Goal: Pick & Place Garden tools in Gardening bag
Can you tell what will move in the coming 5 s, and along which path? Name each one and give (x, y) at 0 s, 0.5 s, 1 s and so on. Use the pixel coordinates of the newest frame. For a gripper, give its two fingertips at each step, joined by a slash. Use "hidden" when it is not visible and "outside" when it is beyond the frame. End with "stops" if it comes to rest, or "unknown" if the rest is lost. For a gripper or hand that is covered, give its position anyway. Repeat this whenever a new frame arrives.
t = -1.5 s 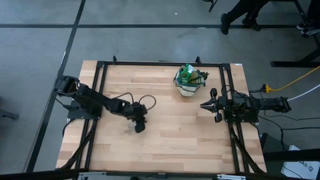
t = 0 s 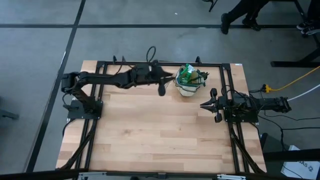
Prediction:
wooden-handled garden tool: (167, 81) (178, 77) (189, 74) (195, 73) (191, 78) (187, 82) stops
cream and green gardening bag: (189, 82) (189, 82) (189, 82) (188, 82) (184, 83) (181, 83) stops
robot's left gripper: (173, 75)/(174, 77) (194, 64)/(195, 67) (200, 68)/(201, 70) (198, 67)/(198, 69) (197, 73)/(197, 75) (193, 76)/(194, 79) (191, 71)/(193, 75) (186, 63)/(188, 68) (179, 73)/(180, 75) (183, 81)/(183, 81) (181, 87)/(181, 87)

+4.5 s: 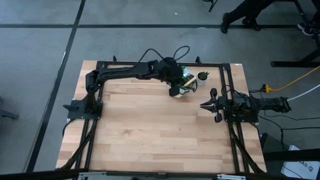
robot's left gripper: (183, 81)/(183, 81) (181, 87)/(181, 87) (173, 90)/(173, 90) (155, 85)/(155, 85) (138, 88)/(138, 88) (129, 90)/(129, 90) (127, 91)/(127, 91) (128, 96)/(128, 96) stops

